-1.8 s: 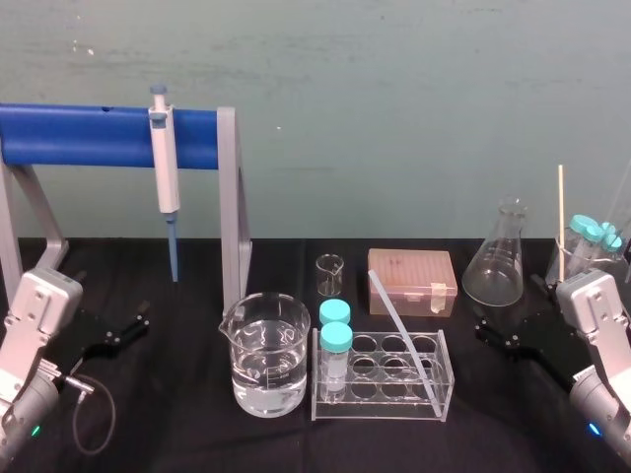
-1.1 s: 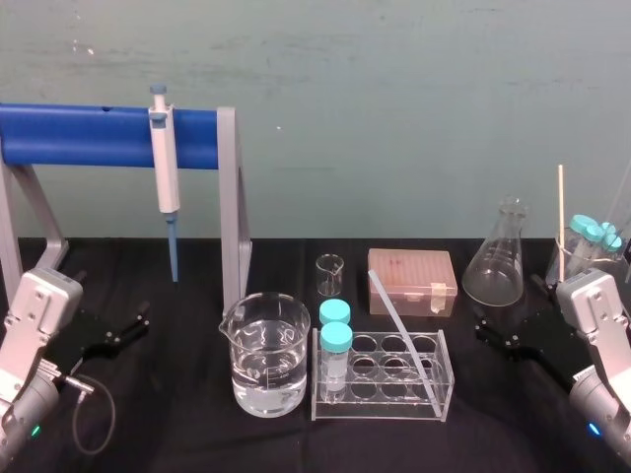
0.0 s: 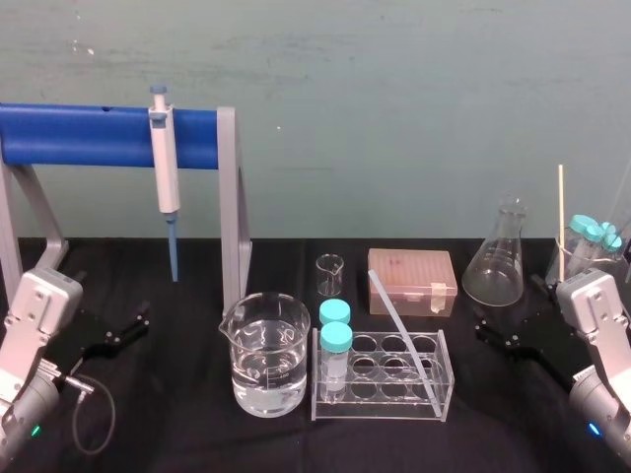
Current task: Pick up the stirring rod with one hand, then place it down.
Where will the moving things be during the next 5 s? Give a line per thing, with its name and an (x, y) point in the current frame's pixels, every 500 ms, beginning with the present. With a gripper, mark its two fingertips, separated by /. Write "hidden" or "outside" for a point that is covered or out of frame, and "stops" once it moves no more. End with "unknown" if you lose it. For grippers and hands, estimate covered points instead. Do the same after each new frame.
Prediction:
robot's right gripper: (473, 305)/(527, 277) (476, 289)/(532, 259) (434, 278)/(489, 237) (386, 295)/(435, 246) (367, 297)/(406, 255) (369, 297)/(405, 263) (360, 309)/(394, 277) (360, 313)/(394, 280) (360, 312)/(394, 281) (366, 305)/(386, 286) (378, 299)/(382, 295)

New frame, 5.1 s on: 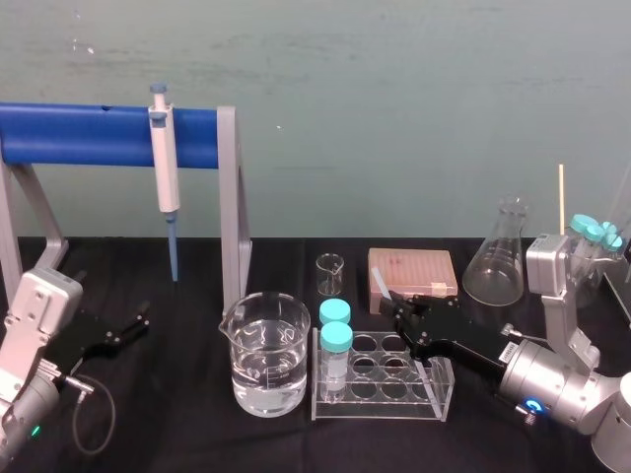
translucent white stirring rod: (408, 342) (411, 333) (417, 300) (434, 262) (450, 251) (465, 247) stops
robot's right gripper: (379, 299)/(382, 296) (381, 295)/(384, 292) (393, 258)/(396, 254) (417, 215)/(421, 212) (447, 195)/(452, 192) (457, 203)/(462, 200) stops

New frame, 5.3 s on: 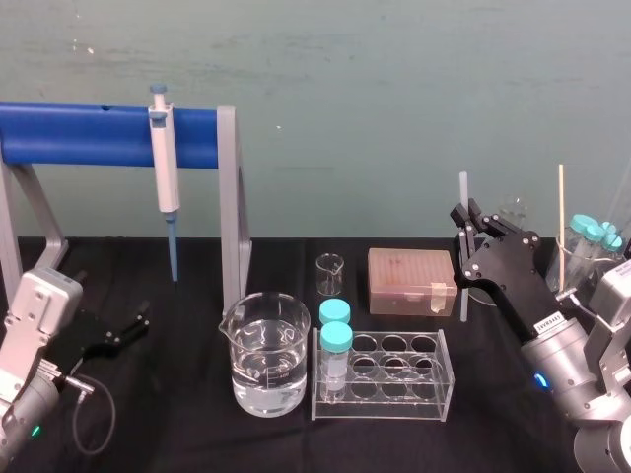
translucent white stirring rod: (464, 246) (464, 246) (464, 246) (458, 248) (441, 258) (426, 272) (418, 283) (413, 291) (409, 304) (408, 318) (408, 321)
robot's right gripper: (456, 203)/(461, 200) (456, 203)/(461, 200) (456, 203)/(461, 200) (454, 204)/(459, 201) (430, 214)/(435, 211) (413, 229)/(418, 226) (404, 241)/(409, 238) (399, 248)/(404, 245) (394, 259)/(399, 256) (388, 272)/(392, 270) (387, 275)/(392, 272)

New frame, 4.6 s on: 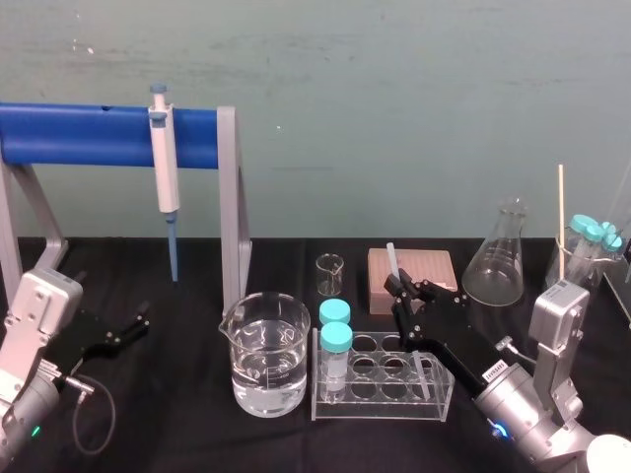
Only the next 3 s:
translucent white stirring rod: (408, 321) (408, 321) (409, 328) (410, 335) (410, 341) stops
robot's right gripper: (387, 274)/(391, 272) (387, 275)/(392, 272) (382, 275)/(394, 267) (369, 280)/(404, 259) (363, 284)/(411, 255) (414, 234)/(474, 210) (451, 261)/(512, 248)

